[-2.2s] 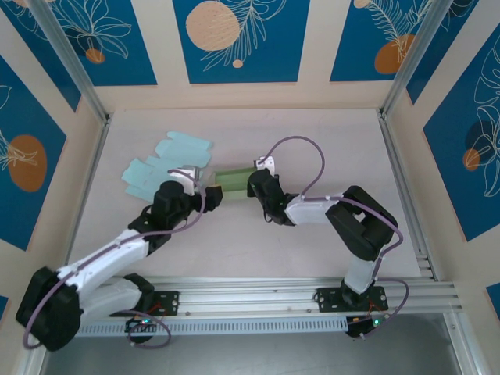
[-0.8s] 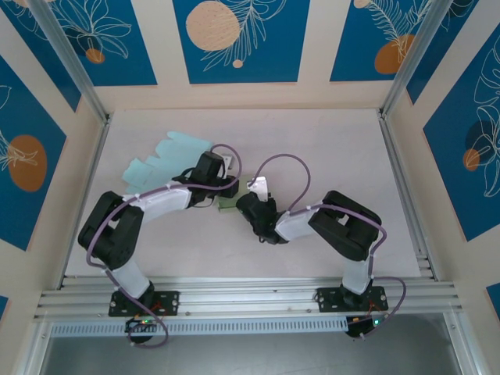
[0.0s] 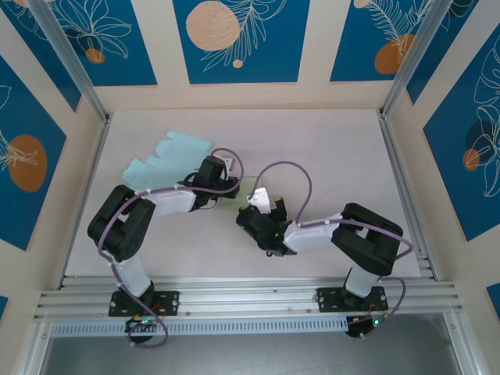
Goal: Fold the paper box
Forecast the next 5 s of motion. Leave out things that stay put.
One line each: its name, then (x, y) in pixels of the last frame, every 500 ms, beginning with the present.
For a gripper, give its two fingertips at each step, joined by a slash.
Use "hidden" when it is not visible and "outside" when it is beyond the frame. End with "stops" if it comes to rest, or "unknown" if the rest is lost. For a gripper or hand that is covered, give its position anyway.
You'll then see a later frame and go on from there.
green paper box: (241, 193) (241, 194) (240, 193) (240, 193) (239, 194) (238, 190) (238, 186) (239, 186) (246, 193) (253, 199) (255, 203)
robot's left gripper: (236, 184)/(237, 184) (235, 184)/(237, 185) (229, 182)/(240, 183) (213, 181)/(227, 182) (215, 193)/(221, 193) (216, 187)/(216, 186) (216, 184)/(216, 184) (203, 182)/(218, 181) (235, 193)/(245, 222) (237, 198)/(241, 219) (238, 204)/(240, 215)
robot's right gripper: (249, 205)/(274, 199) (256, 193)/(281, 188) (263, 185)/(283, 185) (258, 190)/(277, 190) (257, 192)/(274, 193) (253, 188)/(268, 192) (249, 186)/(256, 190) (253, 183)/(259, 188) (264, 193)/(270, 201) (266, 200)/(272, 208) (265, 196)/(275, 209)

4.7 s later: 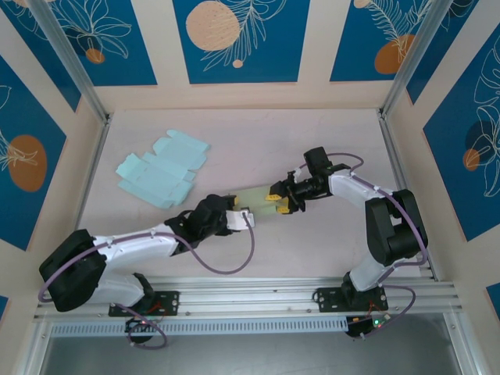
robot's left gripper: (238, 201)/(241, 217) (238, 204)/(240, 215) (237, 202)/(239, 211) (237, 205)/(239, 215) (238, 202)/(240, 213) (238, 201)/(240, 213) (237, 198)/(239, 210) (237, 198)/(239, 210) (237, 197)/(240, 209) (235, 187)/(241, 209) (220, 176)/(232, 195)
robot's right gripper: (266, 199)/(272, 208) (271, 190)/(281, 205) (285, 186)/(302, 189) (279, 196)/(296, 192) (272, 186)/(285, 181) (273, 187)/(281, 184) (273, 188)/(276, 187) stops

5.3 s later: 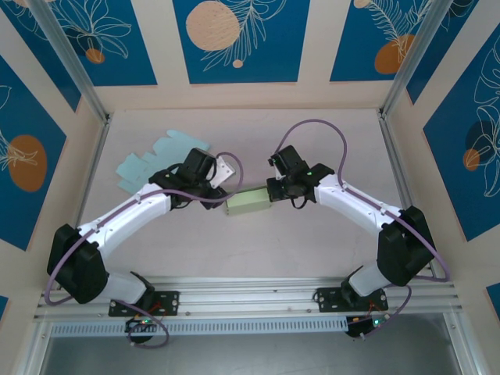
green paper box: (248, 200) (246, 200) (245, 200) (245, 200) (244, 200) (243, 199) (243, 199) (242, 199) (241, 199) (238, 198) (237, 198)
robot's left gripper: (213, 185)/(223, 195) (214, 194)/(222, 200) (219, 190)/(222, 192) (217, 193)/(221, 196) (218, 195)/(218, 195) (220, 194)/(220, 194) (221, 191)/(221, 191) (221, 192)/(221, 192) (218, 194)/(222, 195) (213, 191)/(227, 193) (202, 178)/(221, 179)
robot's right gripper: (272, 190)/(274, 190) (270, 189)/(272, 189) (269, 188)/(271, 188) (268, 188)/(270, 188) (267, 188)/(268, 187) (266, 188)/(267, 188) (265, 188)/(267, 187) (265, 187)/(266, 187) (264, 187)/(265, 186) (261, 187)/(261, 187) (260, 187)/(261, 186)

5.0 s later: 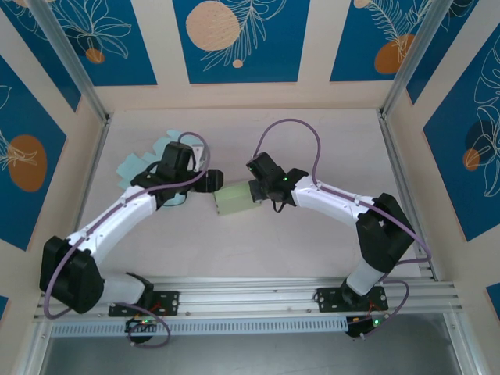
green paper box: (237, 198) (237, 198) (237, 197) (239, 197) (241, 199) (241, 201) (239, 206) (237, 212) (243, 212) (244, 211) (257, 197)
robot's left gripper: (202, 178)/(221, 179) (204, 186)/(221, 184) (213, 190)/(220, 188) (217, 185)/(219, 184) (219, 184)/(221, 184) (219, 185)/(221, 185) (214, 196)/(219, 195) (207, 208)/(216, 205) (199, 221)/(211, 217) (208, 216)/(225, 214) (234, 207)/(246, 206)
robot's right gripper: (260, 187)/(261, 186) (260, 187)/(261, 186) (260, 186)/(260, 186) (259, 193)/(271, 190) (254, 183)/(269, 181) (258, 195)/(266, 196) (258, 204)/(266, 205) (257, 212)/(264, 212) (265, 233)/(277, 232) (261, 217)/(276, 219) (268, 195)/(278, 199)

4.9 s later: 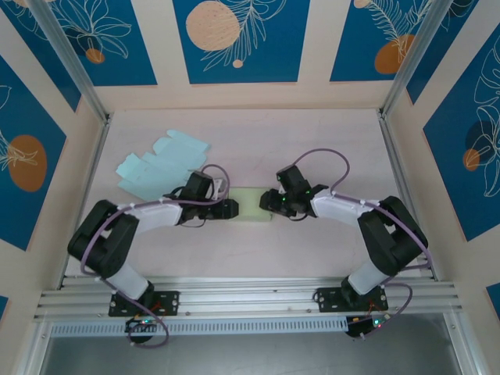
green paper box: (250, 204) (280, 179) (295, 171) stops
light blue paper box blank: (163, 168) (163, 168) (163, 168) (163, 168) (163, 168) (163, 168) (184, 164) (199, 154) (199, 142) (218, 148) (232, 183)
robot's left gripper: (226, 212)/(238, 211) (264, 180)/(276, 179) (264, 179)/(283, 176) (187, 176)/(208, 168) (150, 215)/(162, 195) (153, 211)/(162, 194) (164, 195)/(164, 195) (176, 183)/(176, 183) (166, 152)/(167, 152) (188, 152)/(188, 153) (206, 153)/(206, 153)
robot's right gripper: (263, 204)/(273, 207) (297, 173)/(307, 177) (306, 159)/(322, 168) (264, 173)/(286, 176) (245, 192)/(271, 193) (244, 190)/(270, 190) (250, 182)/(276, 183) (259, 182)/(286, 183) (260, 178)/(286, 175) (269, 163)/(296, 155) (282, 162)/(307, 154)

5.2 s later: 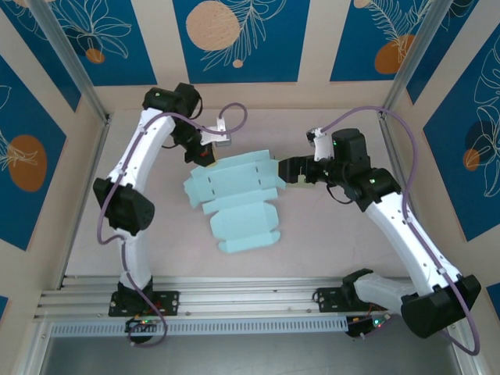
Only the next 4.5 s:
light blue paper box blank: (237, 198) (240, 203) (242, 202) (244, 195) (243, 199) (244, 200) (245, 203) stops
robot's left gripper: (215, 164)/(215, 164) (227, 170)/(227, 171) (225, 168)/(225, 168) (226, 166)/(226, 167) (227, 171)/(227, 171) (228, 172)/(228, 172) (228, 177)/(228, 178) stops
robot's right gripper: (280, 166)/(304, 161) (281, 174)/(303, 175) (282, 169)/(299, 173) (262, 155)/(276, 159) (256, 160)/(271, 162) (253, 168)/(266, 172) (254, 172)/(261, 175) (272, 191)/(283, 194) (274, 201)/(284, 204) (274, 194)/(284, 197)

